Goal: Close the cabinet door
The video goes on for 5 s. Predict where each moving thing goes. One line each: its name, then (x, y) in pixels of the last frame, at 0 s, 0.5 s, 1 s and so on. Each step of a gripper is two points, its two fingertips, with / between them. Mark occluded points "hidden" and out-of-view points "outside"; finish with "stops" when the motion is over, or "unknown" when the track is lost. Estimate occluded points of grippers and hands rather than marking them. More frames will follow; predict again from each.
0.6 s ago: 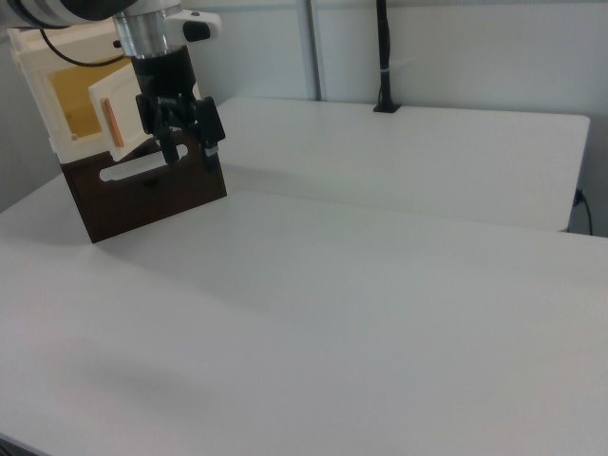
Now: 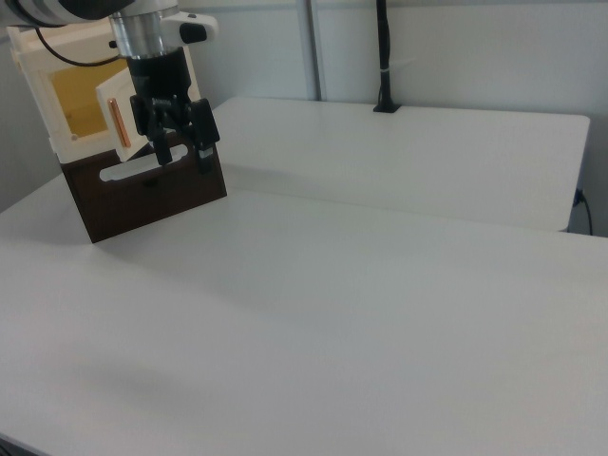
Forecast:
cream cabinet door with orange handle: (145, 99) (147, 99) (148, 99) (144, 98) (133, 95) (122, 93) stops
gripper: (207, 172)/(170, 164) (194, 178)/(179, 174) (182, 150)/(181, 150) (174, 129)/(174, 129) (131, 109)/(131, 107) (80, 111)/(78, 106) (64, 109)/(62, 104) (75, 122)/(69, 113) (114, 161)/(94, 153) (189, 156)/(154, 143) (231, 164)/(195, 147)

